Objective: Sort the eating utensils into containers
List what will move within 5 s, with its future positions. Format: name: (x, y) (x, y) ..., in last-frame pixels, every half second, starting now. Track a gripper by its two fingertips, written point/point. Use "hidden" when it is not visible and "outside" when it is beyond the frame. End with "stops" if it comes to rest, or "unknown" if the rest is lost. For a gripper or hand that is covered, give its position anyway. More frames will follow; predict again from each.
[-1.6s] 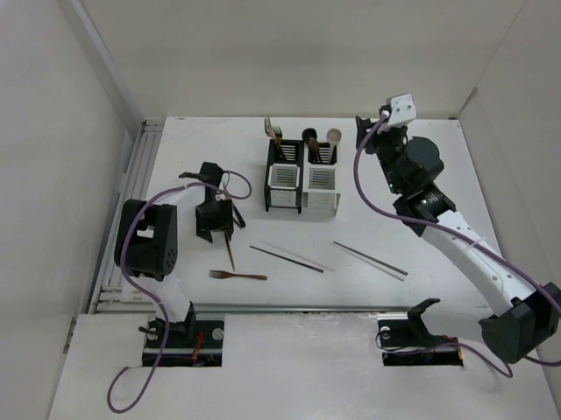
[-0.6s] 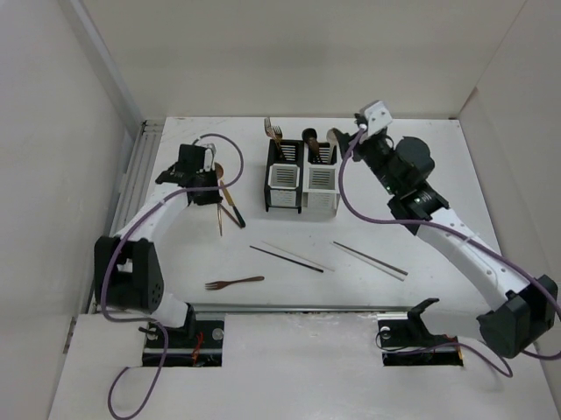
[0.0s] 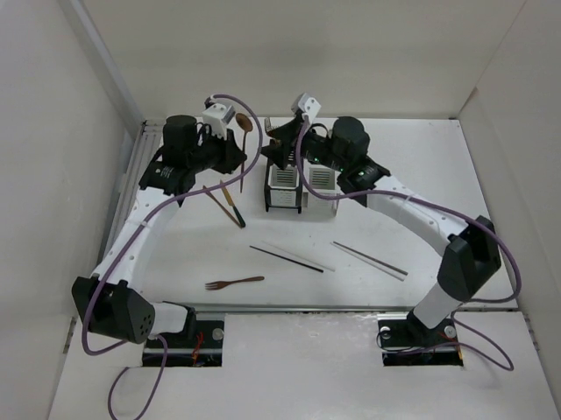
copper spoon: (244, 147) (251, 149) (263, 148) (307, 129) (331, 127) (325, 147) (314, 147) stops
copper knife: (222, 207) (222, 207) (222, 207) (222, 207) (222, 207) (222, 207) (222, 207) (222, 207) (222, 207) (219, 207) (206, 208)
robot's left gripper: (244, 154)/(246, 156) (258, 156)/(260, 157) (259, 155)/(261, 156) (247, 147)/(273, 160) (228, 150)/(257, 159) (218, 161)/(247, 166) (209, 165)/(239, 167) (194, 197)/(213, 189) (209, 202)/(221, 196) (214, 209)/(223, 205) (197, 208)/(200, 207)
robot's right gripper: (258, 148)/(268, 133) (251, 140)/(257, 132) (250, 138)/(250, 138) (273, 123)/(273, 123) (327, 104)/(327, 104) (316, 135)/(322, 131) (325, 139)/(343, 127) (354, 163)/(377, 150) (339, 179)/(362, 165) (346, 180)/(369, 166) (351, 179)/(376, 166)

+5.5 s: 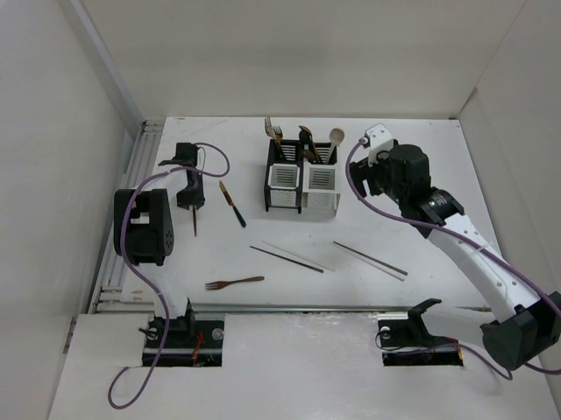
copper knife: (194, 209) (192, 208) (194, 176) (258, 135) (280, 137) (294, 147) (296, 156) (295, 170) stops
robot's left gripper: (190, 208)/(197, 207) (193, 210)/(195, 210) (194, 185)/(197, 185) (251, 136)/(253, 138) (297, 158)/(299, 159) (292, 153)/(294, 154) (287, 169)/(290, 170) (267, 149)/(284, 157) (197, 159)/(213, 153) (225, 216)/(238, 211) (232, 207)/(240, 204)
robot's right gripper: (352, 177)/(377, 163) (355, 176)/(381, 161) (356, 174)/(383, 160) (354, 170)/(380, 155) (362, 171)/(390, 156) (369, 171)/(399, 154) (370, 173)/(400, 155) (349, 188)/(371, 164) (327, 207)/(344, 183) (337, 208)/(360, 191) (350, 201)/(376, 185)

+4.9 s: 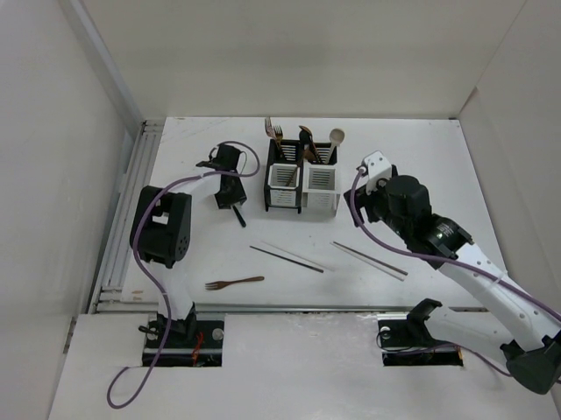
gold knife with dark handle: (232, 204) (232, 204) (224, 193) (265, 111) (286, 145) (294, 166) stops
brown wooden fork: (233, 283) (233, 283) (233, 283) (233, 283) (233, 283) (233, 283) (233, 283) (233, 283) (233, 283) (231, 279) (223, 266)
robot's left gripper: (231, 207)/(241, 203) (232, 210)/(239, 207) (224, 197)/(227, 196) (263, 122)/(266, 123) (289, 163)/(291, 165) (283, 164)/(292, 169) (258, 151)/(271, 156) (155, 155)/(180, 144) (144, 185)/(167, 170) (139, 186)/(164, 169) (137, 184)/(162, 168)
robot's right gripper: (348, 202)/(374, 186) (349, 198)/(376, 182) (350, 192)/(378, 177) (345, 185)/(372, 169) (354, 181)/(383, 165) (354, 183)/(384, 166) (328, 214)/(345, 188) (257, 269)/(251, 241) (250, 292)/(240, 269) (237, 281)/(237, 280) (230, 271)/(230, 271)

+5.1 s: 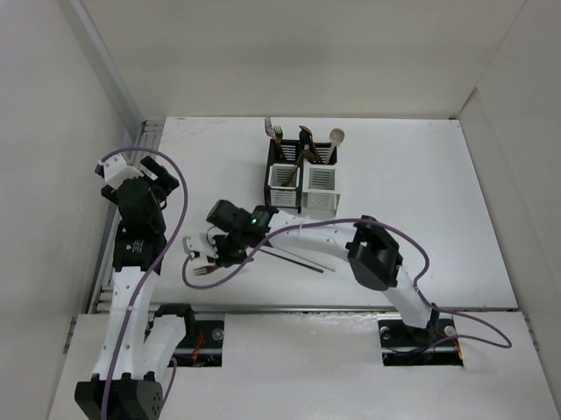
brown wooden fork: (222, 265) (245, 138) (267, 135) (273, 132) (276, 145) stops
robot's left gripper: (137, 184)/(162, 167) (124, 153)/(151, 136) (148, 153)/(171, 141) (152, 154)/(175, 141) (152, 153)/(175, 141) (156, 152)/(179, 140) (165, 165)/(187, 154) (171, 174)/(194, 164) (170, 176)/(193, 166) (170, 179)/(194, 168) (171, 181)/(194, 170)
robot's right gripper: (226, 264)/(226, 264) (248, 121)/(248, 121) (270, 138)/(270, 138) (273, 131)/(273, 131) (273, 145)/(282, 138) (272, 124)/(284, 110) (288, 224)/(290, 219) (297, 249)/(300, 245) (296, 261)/(298, 257) stops

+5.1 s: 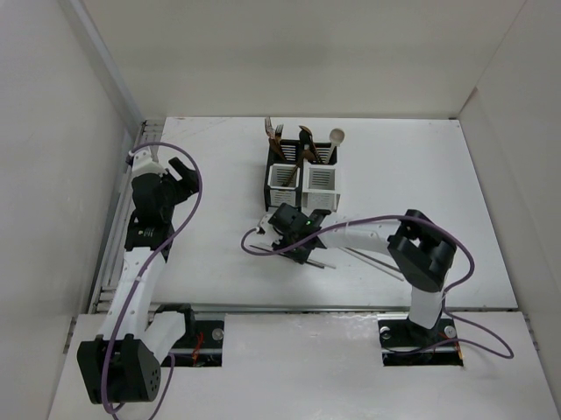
black chopstick: (288, 256) (288, 256) (278, 218) (294, 132) (307, 145) (317, 157) (313, 168) (311, 173) stops
white chopstick: (299, 255) (300, 253) (300, 253) (300, 253) (300, 253) (300, 253) (300, 253) (300, 253) (296, 259) (295, 256) (306, 179)
robot's right gripper: (296, 260)/(297, 258) (296, 259)/(296, 259) (277, 232)/(277, 232) (310, 138)/(310, 138) (321, 153)/(321, 153) (318, 172)/(324, 169) (302, 165)/(315, 154) (302, 267)/(309, 254) (298, 263)/(303, 257) (299, 260)/(299, 260) (284, 209)/(284, 209)

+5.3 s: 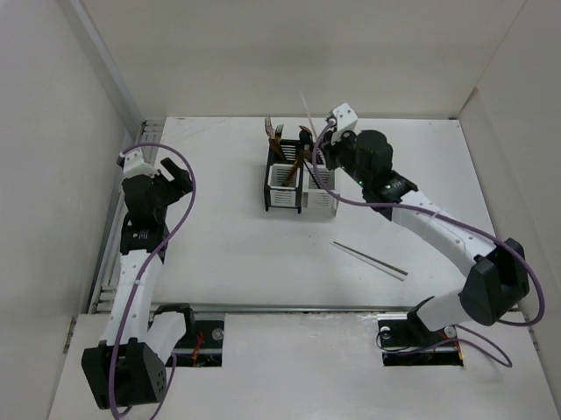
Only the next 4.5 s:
white chopstick: (313, 129) (313, 144) (315, 159) (316, 163) stops
dark grey chopstick: (371, 258) (371, 258) (371, 258) (371, 258) (371, 258) (369, 260) (359, 269) (349, 272) stops
white chopstick: (368, 262) (368, 262) (368, 262) (368, 262) (368, 262) (367, 262) (358, 271) (348, 277) (344, 279) (344, 279)
robot's right gripper: (316, 141)/(316, 141) (316, 151)/(316, 151) (315, 178)/(325, 171) (343, 151)/(349, 147) (381, 235)/(392, 237) (366, 262)/(374, 262) (360, 268)/(362, 268) (344, 272)/(345, 272) stops

